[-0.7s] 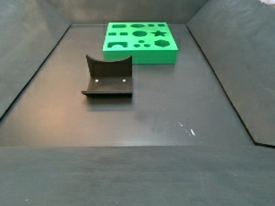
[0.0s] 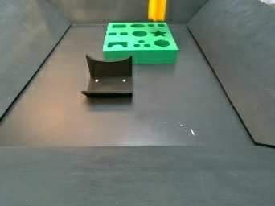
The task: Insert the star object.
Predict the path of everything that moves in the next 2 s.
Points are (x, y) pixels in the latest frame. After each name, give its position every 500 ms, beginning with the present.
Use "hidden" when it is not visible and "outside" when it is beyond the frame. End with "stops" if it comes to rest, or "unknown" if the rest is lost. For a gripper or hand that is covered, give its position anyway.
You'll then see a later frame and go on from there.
yellow star peg: (157, 10) (160, 15) (161, 17) (164, 17) (166, 18)
green shape-sorting block: (140, 43) (140, 43) (140, 43) (144, 43) (147, 43)

